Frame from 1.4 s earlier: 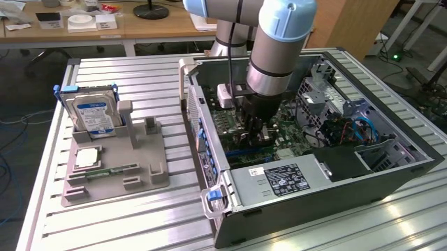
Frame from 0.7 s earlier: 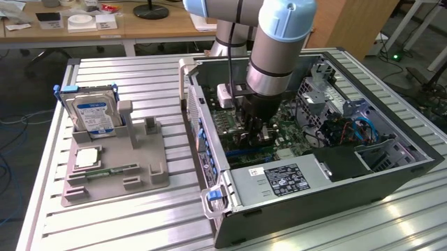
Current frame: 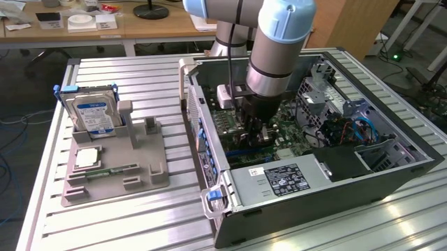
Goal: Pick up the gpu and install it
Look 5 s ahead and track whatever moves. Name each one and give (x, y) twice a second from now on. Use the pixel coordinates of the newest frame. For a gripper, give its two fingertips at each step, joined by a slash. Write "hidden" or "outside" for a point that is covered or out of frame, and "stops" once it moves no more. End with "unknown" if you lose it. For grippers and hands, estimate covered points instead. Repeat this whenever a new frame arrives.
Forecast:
gripper: (247, 142)/(249, 148) (247, 142)/(249, 148) (247, 143)/(249, 149) (247, 143)/(249, 149) (246, 143)/(248, 149) (246, 143)/(248, 149) (246, 143)/(248, 149) (242, 132)/(252, 160) stops

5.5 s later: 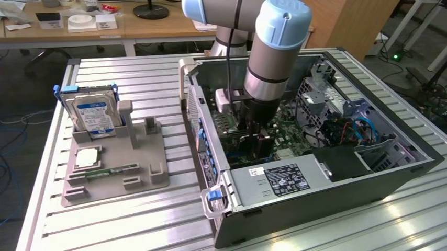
gripper: (242, 131)/(253, 159) (243, 128)/(254, 156) (244, 126)/(254, 154) (244, 124)/(255, 152) (245, 122)/(256, 150) (245, 121)/(256, 149) (245, 119)/(257, 147) (244, 119)/(257, 147) (244, 119)/(257, 147) (244, 121)/(256, 146) (245, 124)/(254, 145)

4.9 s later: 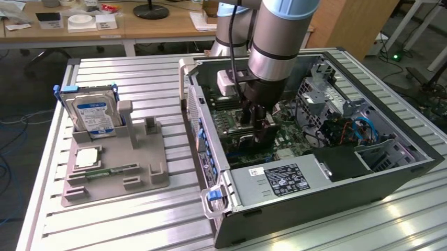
gripper: (245, 123)/(255, 145) (246, 127)/(253, 143) (246, 126)/(253, 141) (246, 125)/(253, 141) (247, 128)/(252, 138) (249, 132)/(250, 135) (249, 133)/(250, 134) (249, 133)/(250, 134) (249, 133)/(250, 134) (249, 133)/(250, 134) (246, 134)/(246, 134)

